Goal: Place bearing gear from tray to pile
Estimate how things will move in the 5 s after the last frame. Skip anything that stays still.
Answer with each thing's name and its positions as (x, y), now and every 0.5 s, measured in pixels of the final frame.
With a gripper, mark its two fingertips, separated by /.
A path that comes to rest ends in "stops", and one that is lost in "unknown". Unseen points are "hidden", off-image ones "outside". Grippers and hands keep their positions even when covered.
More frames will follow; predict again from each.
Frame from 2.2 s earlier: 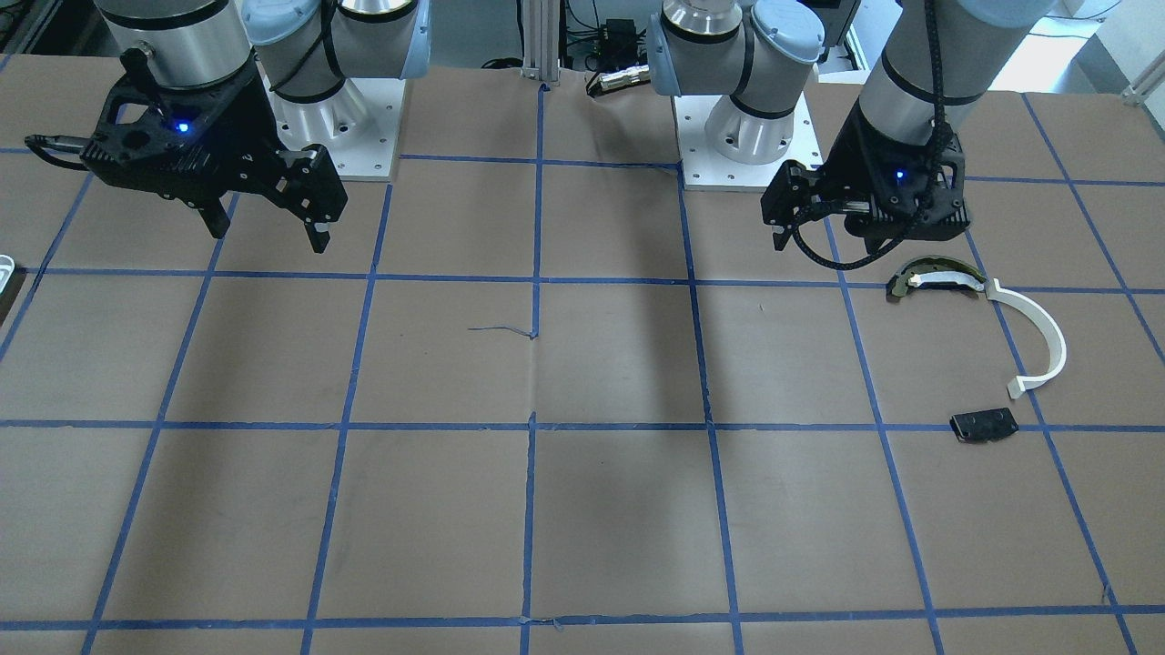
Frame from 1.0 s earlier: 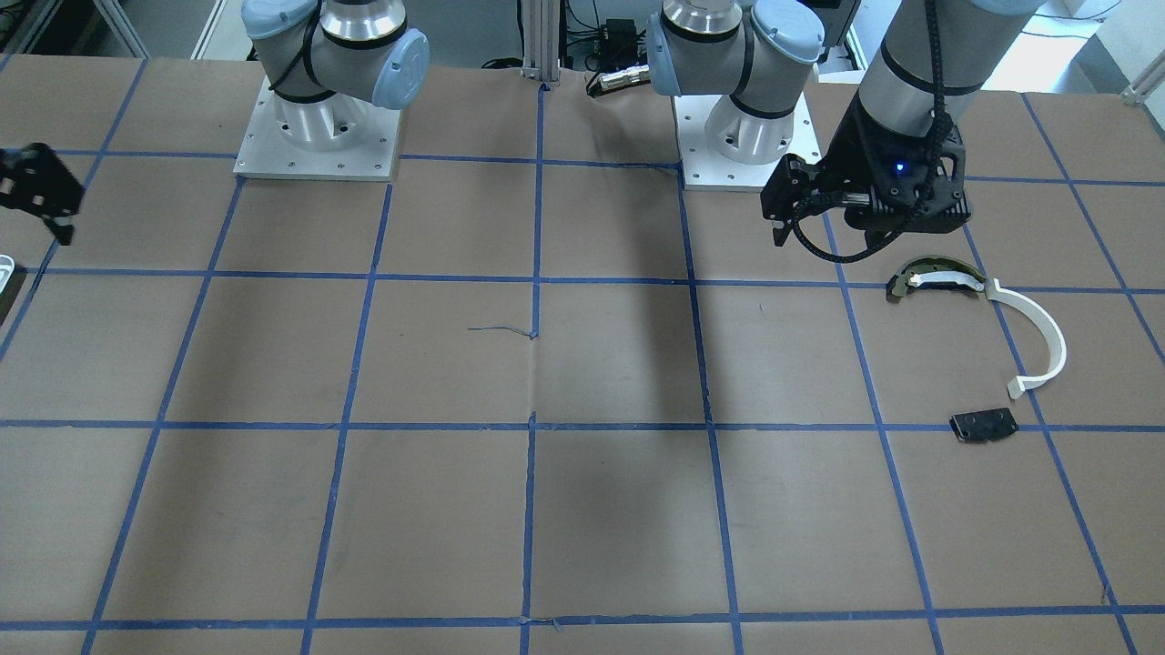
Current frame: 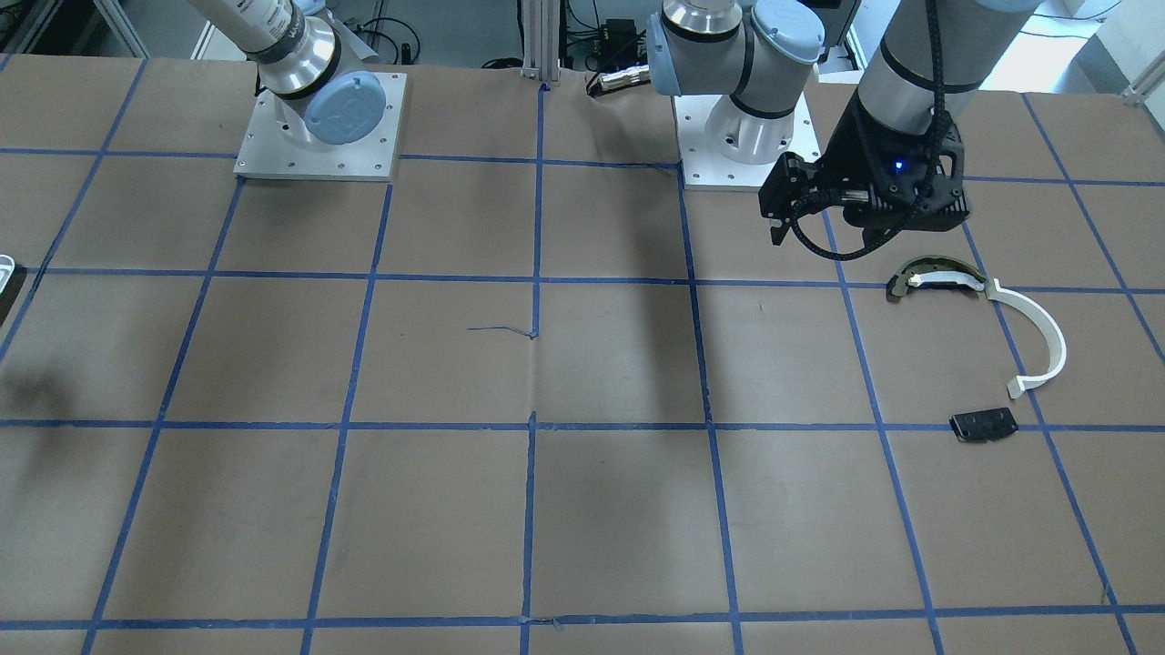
small black bearing gear: hidden hidden hidden hidden hidden hidden hidden hidden (522, 386) (511, 378) (496, 367)
robot's left gripper: (861, 245)/(778, 241) (861, 248)/(778, 244) (862, 247)/(779, 244) (863, 245)/(779, 242) (863, 245)/(779, 242) (864, 245)/(780, 242) (872, 246)/(788, 242) (870, 252)/(786, 248) (855, 285)/(774, 281) (844, 310)/(767, 305) (802, 317)/(725, 309)
robot's right gripper: outside outside outside outside outside (96, 249)/(66, 252) (358, 296)/(331, 295) (507, 356)/(484, 355) (535, 365)/(512, 364) (494, 354)/(427, 354) (309, 286)/(225, 299)

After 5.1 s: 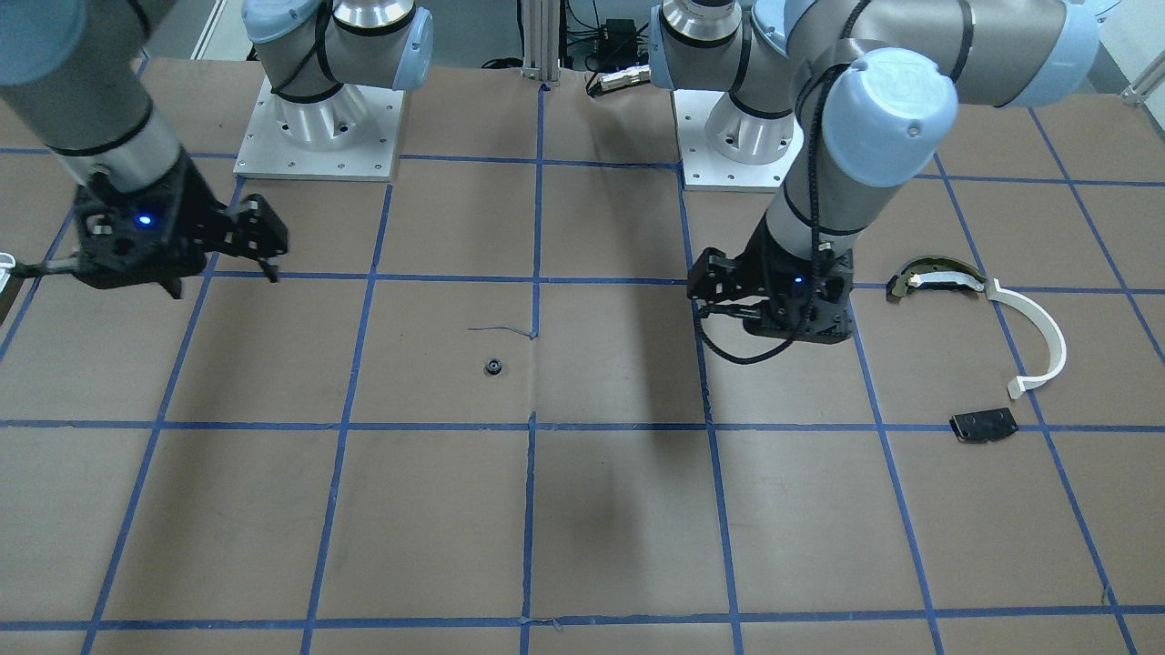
robot's left gripper: (783, 320)/(706, 312) (640, 347)/(571, 331) (562, 352)/(500, 332) (531, 369)/(472, 347) (525, 374)/(470, 353) (512, 373)/(482, 362) (506, 376)/(490, 370) (626, 428)/(608, 422) (842, 437)/(823, 433) (995, 376)/(978, 374) (1015, 353)/(1001, 351)
robot's right gripper: (272, 277)/(184, 292) (65, 250)/outside outside outside outside outside outside outside (100, 240)/(78, 244) (332, 286)/(311, 285) (501, 365)/(483, 364)

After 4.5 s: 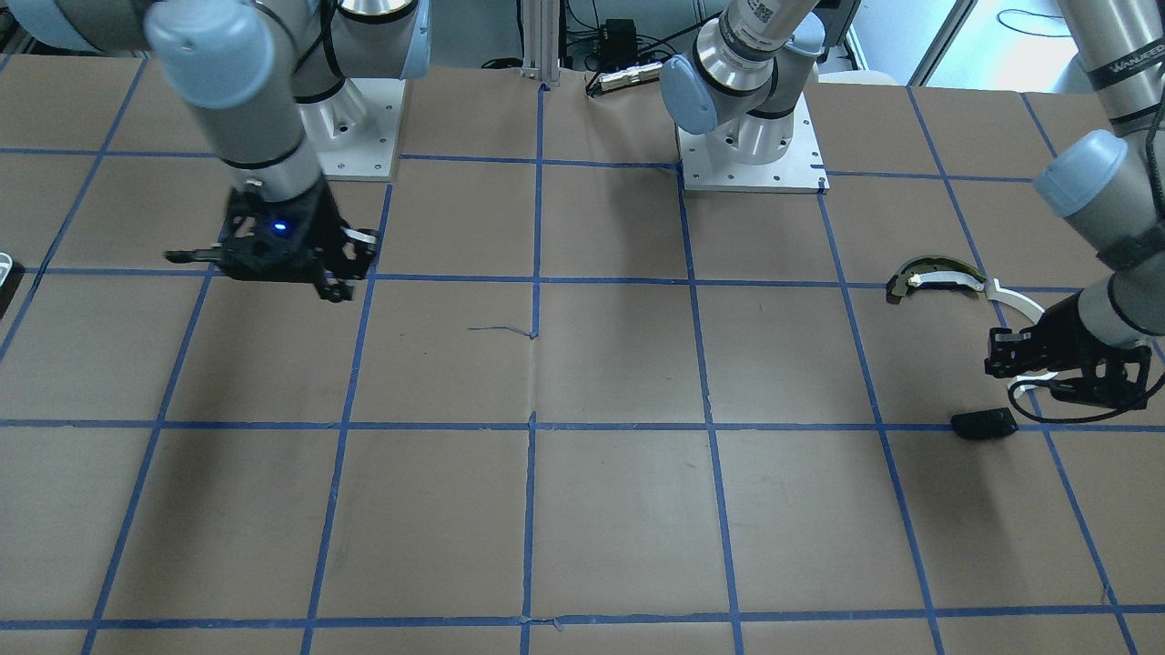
robot's left gripper: (999, 374)/(982, 371) (1015, 353)/(1000, 351) (998, 358)/(984, 357) (991, 360)/(976, 358) (1005, 356)/(960, 351) (930, 401)/(867, 395) (760, 420)/(690, 408) (632, 409)/(564, 392) (591, 410)/(527, 391) (573, 419)/(512, 399) (560, 418)/(503, 399)
robot's right gripper: (343, 291)/(323, 291) (505, 366)/(486, 366) (523, 375)/(496, 373) (489, 346)/(415, 343) (390, 304)/(308, 298) (325, 261)/(237, 258) (331, 226)/(247, 225) (299, 258)/(205, 255) (315, 275)/(215, 275) (337, 270)/(240, 272) (339, 260)/(244, 261)

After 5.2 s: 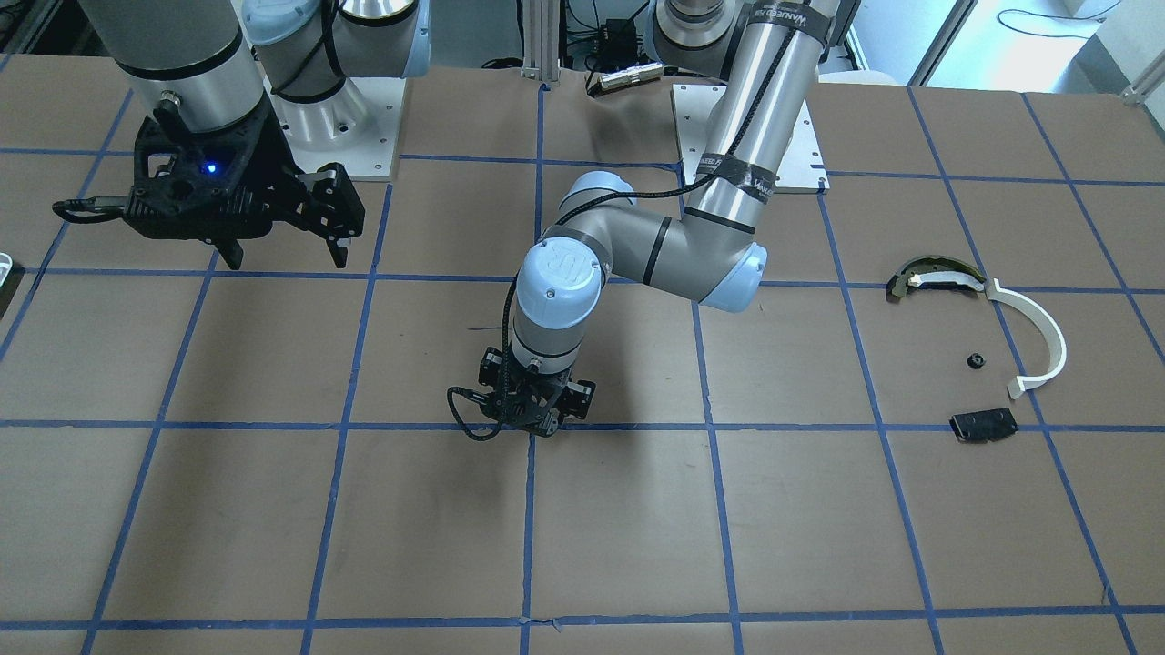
robot's left gripper: (554, 418)/(506, 401) (537, 418)/(520, 412) (585, 436)/(568, 431) (797, 452)/(779, 447) (964, 401)/(946, 397) (988, 363)/(972, 361) (977, 365)/(963, 363) (971, 365)/(957, 364) (976, 361)/(961, 360) (984, 361)/(952, 358) (1006, 358)/(949, 356)

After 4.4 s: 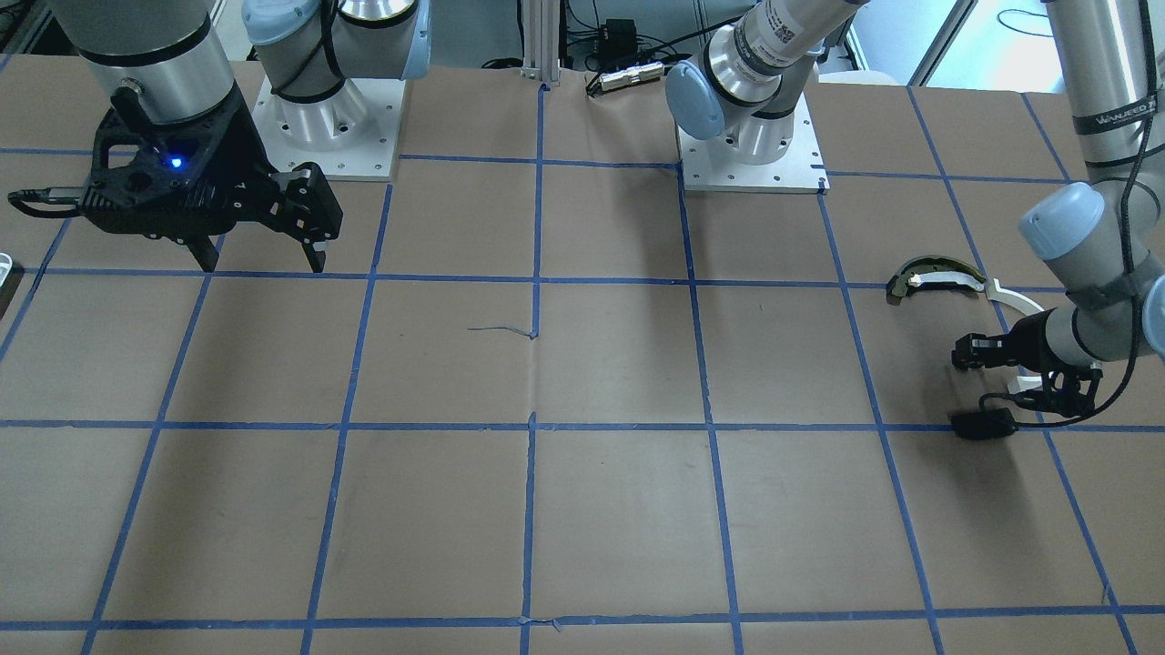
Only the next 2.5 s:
robot's left gripper: (978, 361)/(956, 359) (1004, 359)/(948, 355) (1005, 359)/(938, 359) (949, 328)/(867, 325) (869, 277)/(781, 271) (845, 254)/(761, 246)

